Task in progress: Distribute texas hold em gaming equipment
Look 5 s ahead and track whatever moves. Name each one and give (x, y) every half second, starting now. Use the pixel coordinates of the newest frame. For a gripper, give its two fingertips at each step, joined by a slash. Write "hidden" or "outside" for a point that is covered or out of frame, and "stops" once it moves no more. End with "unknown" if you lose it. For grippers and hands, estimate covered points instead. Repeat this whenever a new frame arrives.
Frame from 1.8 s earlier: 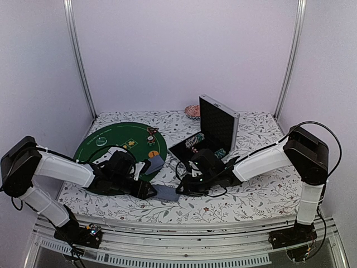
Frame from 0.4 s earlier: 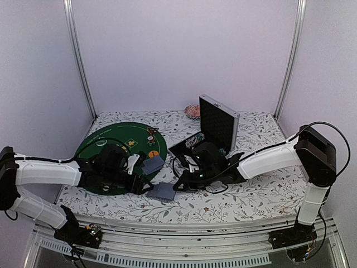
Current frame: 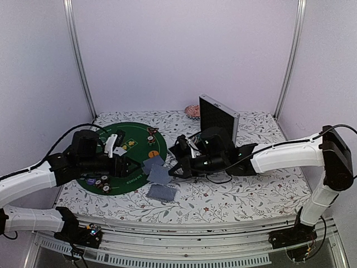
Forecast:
blue-backed playing card: (160, 175) (144, 133) (138, 124) (138, 124) (132, 118) (119, 109) (118, 115) (128, 132) (130, 141) (129, 144) (128, 144)
robot's left gripper: (131, 163)/(140, 165) (133, 141)/(136, 139) (130, 131)/(128, 130) (135, 133)/(135, 131) (134, 126)/(134, 126) (113, 113)/(113, 113) (116, 116)/(116, 116) (127, 133)/(127, 133) (128, 142)/(128, 142) (126, 145)/(126, 145) (125, 145)/(125, 145)
robot's right gripper: (169, 173)/(170, 173) (155, 135)/(155, 135) (152, 128)/(152, 128) (151, 129)/(152, 129) (152, 130)/(157, 131) (178, 129)/(196, 130) (188, 134)/(209, 130) (185, 141)/(206, 135) stops

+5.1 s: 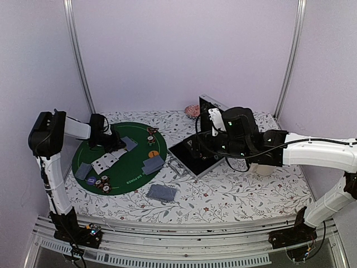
robot's left gripper: (125, 145)/(125, 145) (121, 142)/(124, 140) (115, 130)/(122, 126) (130, 172)/(138, 170) (139, 190)/(148, 190) (142, 191)/(150, 190) stops
robot's right gripper: (184, 141)/(206, 135) (184, 142)/(206, 136) (176, 154)/(196, 145) (170, 185)/(183, 179) (172, 190)/(181, 186) (175, 192)/(176, 192) (177, 192)/(178, 192) (175, 188)/(178, 187) (174, 189)/(182, 186) (172, 187)/(178, 186) (174, 187)/(175, 187)

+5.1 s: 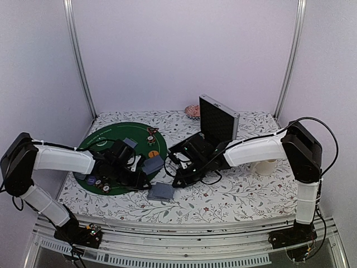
blue-backed playing card: (163, 190) (162, 156) (159, 129) (150, 128) (144, 122) (131, 111) (138, 123) (138, 132) (138, 135) stops
robot's left gripper: (143, 187)/(151, 187) (136, 155)/(144, 155) (139, 145)/(145, 140) (147, 135)/(148, 133) (142, 129)/(142, 129) (131, 114)/(131, 114) (138, 133)/(138, 133) (137, 138)/(137, 138) (135, 138)/(135, 138) (134, 138)/(135, 137) (130, 136)/(133, 133)
robot's right gripper: (174, 185)/(174, 185) (173, 159)/(173, 159) (172, 130)/(173, 130) (164, 129)/(165, 129) (161, 130)/(170, 130) (178, 137)/(191, 137) (184, 142)/(197, 142) (184, 143)/(198, 143) stops

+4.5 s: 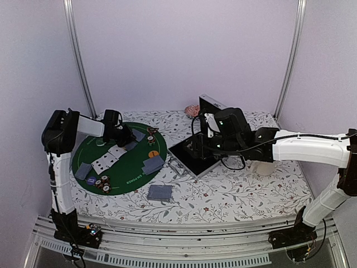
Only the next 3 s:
robot's left gripper: (133, 138)/(134, 137) (130, 135)/(133, 132) (114, 116)/(120, 111) (80, 130)/(97, 123) (72, 150)/(90, 143) (69, 148)/(88, 143) (76, 139)/(95, 137)
robot's right gripper: (184, 146)/(198, 145) (184, 146)/(198, 145) (197, 130)/(218, 129) (276, 111)/(294, 118) (278, 146)/(296, 150) (271, 136)/(288, 136) (269, 137)/(287, 136)

